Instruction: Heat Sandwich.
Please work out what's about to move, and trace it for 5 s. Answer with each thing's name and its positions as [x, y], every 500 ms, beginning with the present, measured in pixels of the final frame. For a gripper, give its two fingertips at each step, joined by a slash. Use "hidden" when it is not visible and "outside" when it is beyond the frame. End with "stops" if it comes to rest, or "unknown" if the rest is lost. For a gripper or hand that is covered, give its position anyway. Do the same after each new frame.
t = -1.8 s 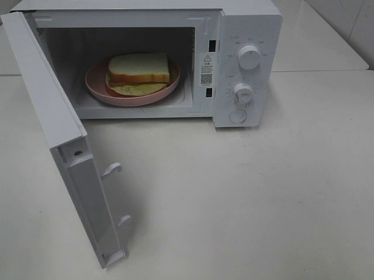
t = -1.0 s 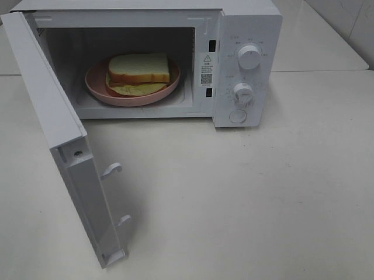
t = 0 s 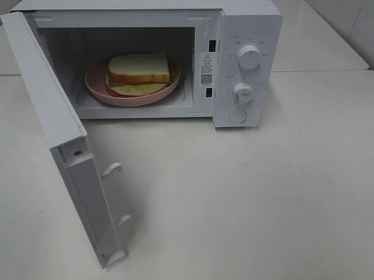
white microwave door: [61, 132] [61, 132] [61, 132] [61, 132] [61, 132] [61, 132] [61, 132] [61, 132] [73, 126] [95, 113] [112, 97]
left gripper: outside outside outside outside outside outside outside [13, 67]/[17, 75] [31, 77]/[35, 85] [67, 85]/[70, 93] [101, 71]/[104, 80]

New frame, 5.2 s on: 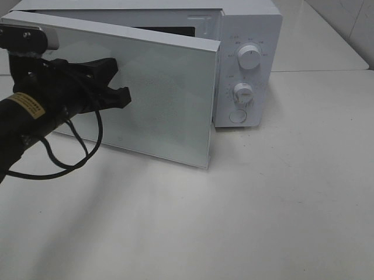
white microwave door: [118, 90] [121, 80] [122, 74] stops
left gripper: [113, 61]/[117, 69] [135, 47]/[139, 55] [159, 38]/[162, 46] [168, 39]/[172, 46] [169, 44]/[172, 51] [158, 63]/[161, 70] [161, 96]/[163, 104] [146, 142]/[145, 151] [71, 170]/[69, 180] [18, 177]/[15, 187] outside

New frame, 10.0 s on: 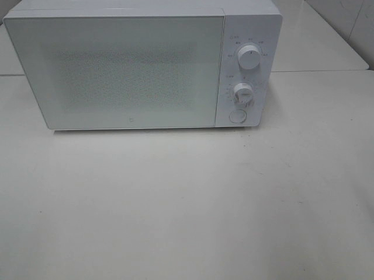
right gripper: outside [364, 90]/[367, 78] [340, 77]/[348, 66] [320, 84]/[343, 80] [295, 96]/[330, 98] [255, 111]/[293, 112] [235, 103]/[273, 104] [228, 94]/[264, 96] [225, 90]/[261, 92] [231, 92]/[255, 93] [234, 92]/[253, 94]

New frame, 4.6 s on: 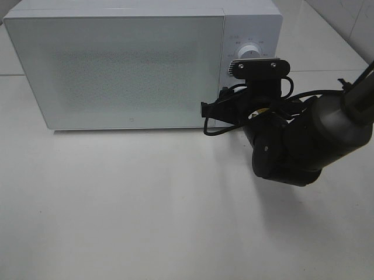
right gripper: [233, 93]/[253, 93] [234, 92]/[253, 94] [234, 91]/[252, 95] [236, 88]/[250, 99] [241, 85]/[245, 102] [246, 84]/[240, 103] [247, 84]/[240, 103] [247, 81]/[239, 108] [247, 75]/[237, 117] [243, 82]/[238, 127] [228, 100]/[239, 139]

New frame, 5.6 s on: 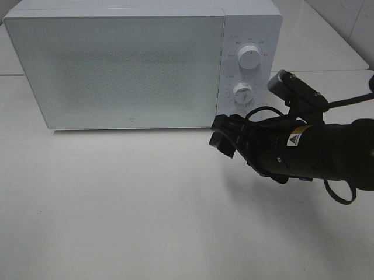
right gripper: [217, 121]/[214, 141] [223, 190]/[226, 175] [269, 232]/[279, 206] [342, 247]/[354, 240] outside outside outside outside outside outside outside

